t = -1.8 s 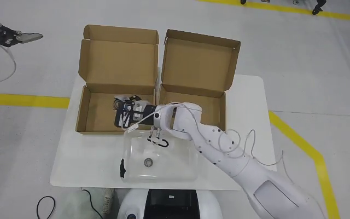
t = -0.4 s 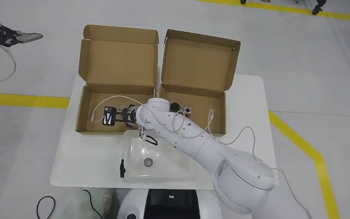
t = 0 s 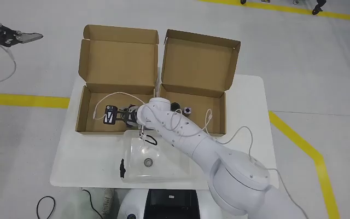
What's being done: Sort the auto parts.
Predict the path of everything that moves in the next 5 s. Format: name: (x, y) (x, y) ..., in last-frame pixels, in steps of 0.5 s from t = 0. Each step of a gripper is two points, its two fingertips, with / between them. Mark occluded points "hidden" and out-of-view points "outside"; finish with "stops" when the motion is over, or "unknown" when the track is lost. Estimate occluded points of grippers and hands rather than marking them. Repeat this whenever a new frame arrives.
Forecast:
robot's right gripper: (121, 122)/(123, 112) (114, 121)/(116, 108) (109, 120)/(112, 104) (129, 135)/(133, 116) (138, 155)/(142, 135) (139, 164)/(142, 145) (143, 168)/(145, 151) (145, 171)/(146, 154) (145, 172)/(145, 155) (147, 170)/(147, 154) (146, 161)/(146, 158)

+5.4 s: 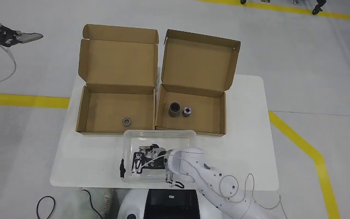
tapered roller bearing: (142, 155) (138, 142) (126, 127) (116, 113) (113, 98) (105, 88) (108, 98) (116, 111) (118, 112) hidden hidden
robot's right gripper: (141, 156)/(141, 154) (135, 148)/(136, 145) (123, 132)/(124, 129) (113, 120)/(114, 115) (110, 106)/(111, 101) (101, 95)/(103, 89) (104, 106)/(105, 101) (115, 117)/(116, 113) (117, 116)/(117, 113) (124, 114)/(125, 111) (132, 115)/(132, 112)

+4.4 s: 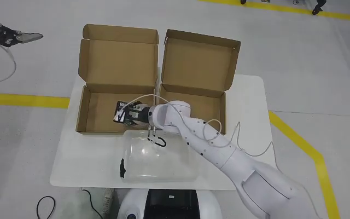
robot's right gripper: (122, 114)/(123, 111) (131, 114)/(132, 111) (132, 115)/(132, 112) (129, 116)/(132, 106) (120, 110)/(123, 99) (131, 116)/(137, 102) (167, 119)/(178, 105) (192, 128)/(218, 107) (211, 143)/(249, 124) (218, 152)/(261, 135) (214, 152)/(256, 133)

